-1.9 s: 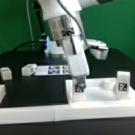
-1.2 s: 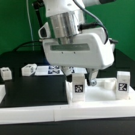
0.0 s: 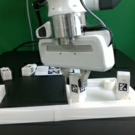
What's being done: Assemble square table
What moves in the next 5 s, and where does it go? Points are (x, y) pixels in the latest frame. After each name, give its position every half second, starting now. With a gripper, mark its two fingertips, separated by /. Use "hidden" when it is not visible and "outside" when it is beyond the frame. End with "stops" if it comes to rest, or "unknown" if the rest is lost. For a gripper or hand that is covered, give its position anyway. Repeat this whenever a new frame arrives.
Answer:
gripper: (72, 85)/(81, 86) (77, 84)/(77, 87) (75, 83)/(86, 88) (69, 84)/(91, 86) (72, 86)/(92, 85) (74, 86)/(84, 87) (79, 84)/(83, 87) (82, 83)/(81, 88) (83, 80)/(80, 89) (91, 63)/(91, 70) (92, 63)/(91, 71)

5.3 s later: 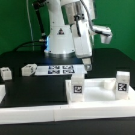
white square tabletop: (100, 94) (100, 94) (100, 94) (100, 94) (100, 94) (100, 94) (100, 94) (88, 93) (80, 90) (81, 88) (80, 87)
white table leg with tags: (78, 89) (78, 89) (78, 89) (78, 89) (78, 89) (78, 89) (78, 89) (71, 89) (70, 88) (83, 84) (93, 80)
white table leg with tags: (123, 87) (123, 87) (123, 87) (123, 87) (123, 87) (123, 87) (123, 87) (113, 84) (107, 80) (104, 75) (96, 71)
gripper: (90, 63)/(89, 69) (93, 66)/(92, 70) (85, 71)/(88, 76) (86, 73)/(89, 79) (91, 77)/(96, 86) (93, 81)/(94, 82) (93, 81)/(94, 82) (88, 81)/(89, 82) (68, 81)/(69, 81) (59, 81)/(61, 81) (54, 82)/(56, 82)

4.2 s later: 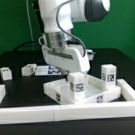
white square tabletop: (82, 89) (81, 88) (80, 86) (78, 85) (77, 85) (83, 86) (92, 88) (96, 91) (100, 94) (100, 94) (98, 94)
white table leg with tags: (77, 87) (87, 82) (96, 78) (103, 73) (100, 69) (101, 67) (108, 69) hidden hidden hidden hidden
white table leg with tags: (109, 78) (101, 73) (93, 69) (83, 65) (70, 64) (67, 67) (73, 69) (73, 72) (74, 74) (74, 74) (72, 75)
gripper: (68, 80)/(69, 81) (53, 83)/(55, 82) (53, 83)/(55, 83) (52, 85)/(54, 84) (56, 90)/(57, 89) (84, 94)/(84, 93) (88, 95)/(88, 94) (99, 99)/(99, 98) (99, 102)/(98, 101) (100, 105)/(96, 97) (100, 105)/(95, 96)

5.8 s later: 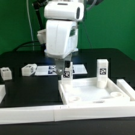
gripper: (61, 73)/(65, 68) (46, 69)/(60, 65) (18, 62)/(40, 61) (16, 64)/(40, 63) (1, 63)/(22, 63) (4, 63)/(25, 63) (17, 63)/(33, 63) (19, 65)/(34, 66) (17, 66)/(31, 67) (22, 68)/(36, 69) (25, 69)/(32, 69)

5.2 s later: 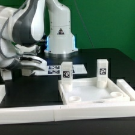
white table leg with tags: (29, 70) (28, 65) (27, 57) (30, 45) (36, 29) (65, 20) (89, 26) (98, 44) (108, 61) (113, 67) (117, 76)
gripper: (26, 69)/(32, 69) (25, 68)/(31, 68) (24, 51)/(31, 50) (25, 43)/(33, 42) (32, 29)/(41, 28) (57, 20)/(68, 19) (85, 26)/(97, 24) (90, 48)/(101, 47) (105, 60)/(117, 60) (106, 69)/(117, 68) (111, 75)/(123, 74)

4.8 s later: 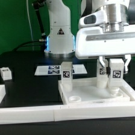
white square tabletop: (91, 93) (91, 93) (91, 93) (91, 93) (91, 93) (91, 93) (91, 93) (91, 93) (90, 93) (94, 93) (100, 94)
white table leg with tags: (103, 72) (103, 72) (102, 72) (102, 72) (102, 72) (102, 72) (102, 72) (102, 72) (101, 72) (105, 72) (111, 73)
white table leg with tags: (67, 75) (67, 75) (67, 75) (67, 75) (67, 75) (67, 75) (67, 75) (67, 75) (65, 75) (69, 75) (74, 75)
white table leg with tags: (116, 75) (118, 77) (120, 80) (121, 81) (121, 81) (121, 80) (120, 80) (117, 80) (116, 79) (121, 79) (124, 81)
gripper: (110, 73)/(122, 72) (113, 75)/(124, 75) (114, 77)/(125, 77) (107, 77)/(131, 76) (107, 77)/(132, 76) (111, 73)/outside (104, 75)/(131, 74) (104, 75)/(125, 75) (109, 74)/(121, 75) (113, 74)/(123, 76) (115, 76)/(119, 79)

